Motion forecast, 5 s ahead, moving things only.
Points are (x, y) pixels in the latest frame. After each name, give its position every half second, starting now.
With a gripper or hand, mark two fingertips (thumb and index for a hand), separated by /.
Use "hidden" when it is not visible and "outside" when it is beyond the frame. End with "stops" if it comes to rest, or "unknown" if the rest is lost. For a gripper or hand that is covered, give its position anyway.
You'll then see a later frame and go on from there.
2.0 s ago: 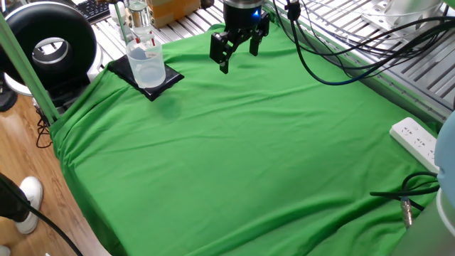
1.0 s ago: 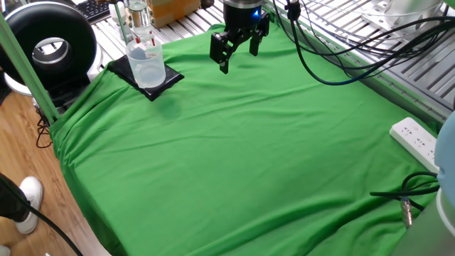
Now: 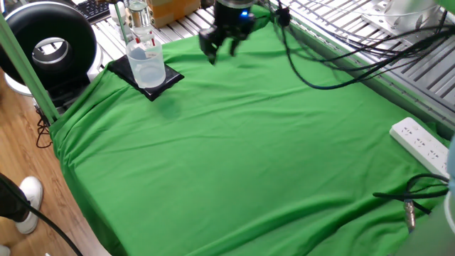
gripper: (218, 59)/(218, 59) (201, 48)/(202, 48) (189, 48)/(189, 48) (188, 48)/(188, 47) (175, 41)/(175, 40) (173, 35)/(173, 34) (171, 35)/(171, 34) (173, 38)/(173, 38) (174, 43)/(174, 42) (166, 45)/(166, 45) (167, 48)/(167, 48)

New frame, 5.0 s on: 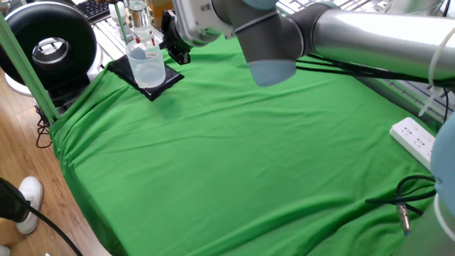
hand on the right: outside outside outside outside outside (147, 29)/(130, 38) (146, 30)/(129, 36) (148, 22)/(131, 23) (149, 14)/(133, 9) stops

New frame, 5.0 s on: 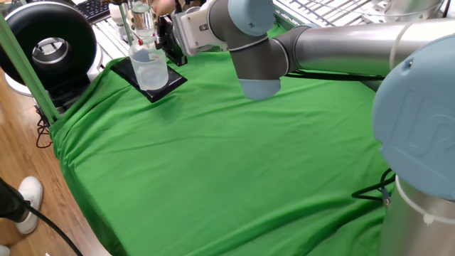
hand on the left: outside outside (112, 50)/(122, 49) (112, 50)/(122, 49) (114, 55)/(126, 51) (118, 63)/(133, 55) stops

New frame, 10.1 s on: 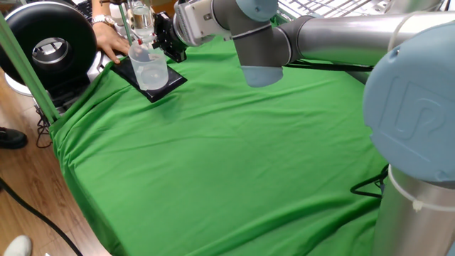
hand on the left: (118, 63)/(133, 55) (118, 63)/(133, 55) (118, 63)/(133, 55) (118, 63)/(133, 55) (118, 62)/(132, 55) (118, 60)/(131, 54) (109, 36)/(121, 38) outside outside outside outside
gripper: (155, 39)/(155, 39) (155, 39)/(154, 38) (162, 45)/(162, 44) (165, 48)/(165, 47) (164, 47)/(164, 47) (163, 46)/(163, 46) (163, 45)/(163, 45) (164, 44)/(163, 44) (165, 46)/(164, 46) (172, 49)/(172, 49) (189, 51)/(189, 50)

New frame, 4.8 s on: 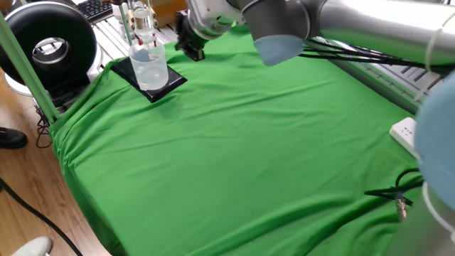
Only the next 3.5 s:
gripper: (180, 50)/(180, 49) (200, 54)/(200, 53) (217, 64)/(218, 63) (220, 70)/(220, 69) (220, 71)/(220, 71) (218, 72)/(218, 72) stops

